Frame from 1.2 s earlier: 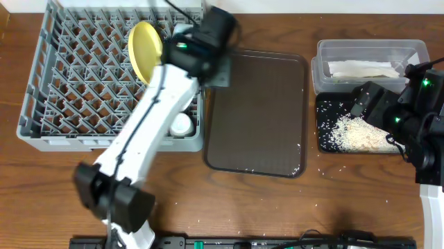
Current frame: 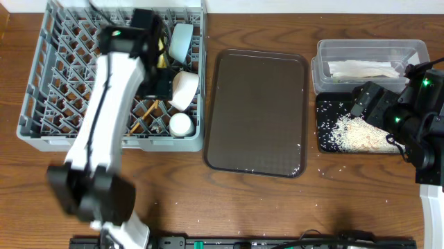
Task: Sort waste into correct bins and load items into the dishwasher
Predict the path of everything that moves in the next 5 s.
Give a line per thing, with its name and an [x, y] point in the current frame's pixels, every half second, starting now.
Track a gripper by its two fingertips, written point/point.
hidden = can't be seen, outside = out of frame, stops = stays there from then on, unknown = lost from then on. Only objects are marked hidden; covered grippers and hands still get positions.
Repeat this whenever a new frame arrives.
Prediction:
left gripper: [158, 77]/[164, 95] [147, 107]/[154, 130] [141, 116]/[148, 140] [113, 135]/[136, 140] [92, 151]/[128, 140] [97, 150]/[132, 138] [102, 149]/[137, 137] stops
right gripper: [352, 114]/[356, 91] [352, 114]/[356, 91] [352, 114]/[356, 91] [352, 114]/[356, 91] [352, 114]/[356, 91] [352, 114]/[356, 91] [352, 114]/[356, 91] [352, 114]/[356, 91] [352, 115]/[356, 91] [341, 120]/[359, 105] [323, 129]/[364, 129]

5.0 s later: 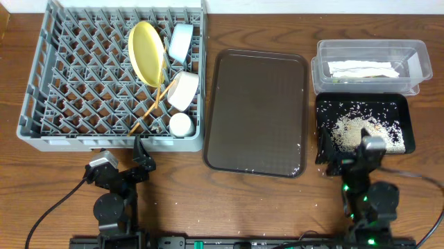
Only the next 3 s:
right gripper: [323, 129]/[364, 129] [323, 141]/[361, 141] stops

